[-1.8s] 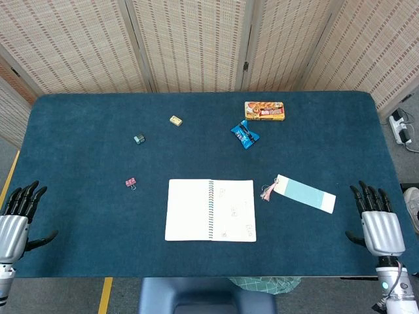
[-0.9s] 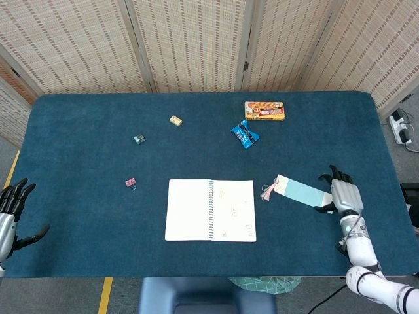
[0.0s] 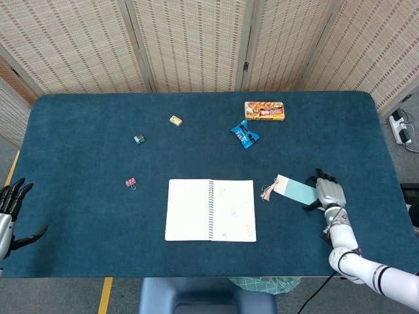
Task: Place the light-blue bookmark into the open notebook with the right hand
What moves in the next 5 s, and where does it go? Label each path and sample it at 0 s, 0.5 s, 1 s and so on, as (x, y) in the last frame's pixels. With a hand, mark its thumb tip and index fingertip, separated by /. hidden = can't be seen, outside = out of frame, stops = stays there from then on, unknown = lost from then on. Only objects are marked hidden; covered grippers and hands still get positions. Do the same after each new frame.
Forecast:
light-blue bookmark with tassel: (304, 194) (304, 194) (304, 194) (304, 192) (293, 188) (268, 192) (239, 215) (231, 236) (239, 222) (230, 216) (225, 212)
right robot hand: (303, 208)/(306, 183) (302, 207)/(305, 184) (302, 205)/(305, 184) (302, 203)/(306, 183) (294, 198)/(293, 178) (273, 201)/(266, 181) (247, 223)/(234, 205) (240, 241)/(225, 225) (245, 225)/(228, 215) (237, 217)/(219, 209) (232, 213)/(213, 205)

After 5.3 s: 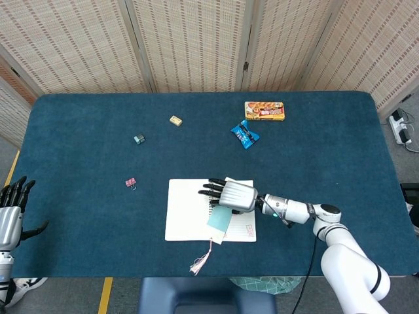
right robot hand: (230, 211)/(211, 204) (231, 209)/(209, 200) (230, 211)/(201, 196) (225, 222)/(199, 199) (225, 235)/(206, 216) (220, 241)/(203, 222) (218, 242)/(201, 224) (216, 241)/(200, 224) (228, 243)/(211, 226) (234, 243)/(219, 228) (240, 245)/(226, 230)

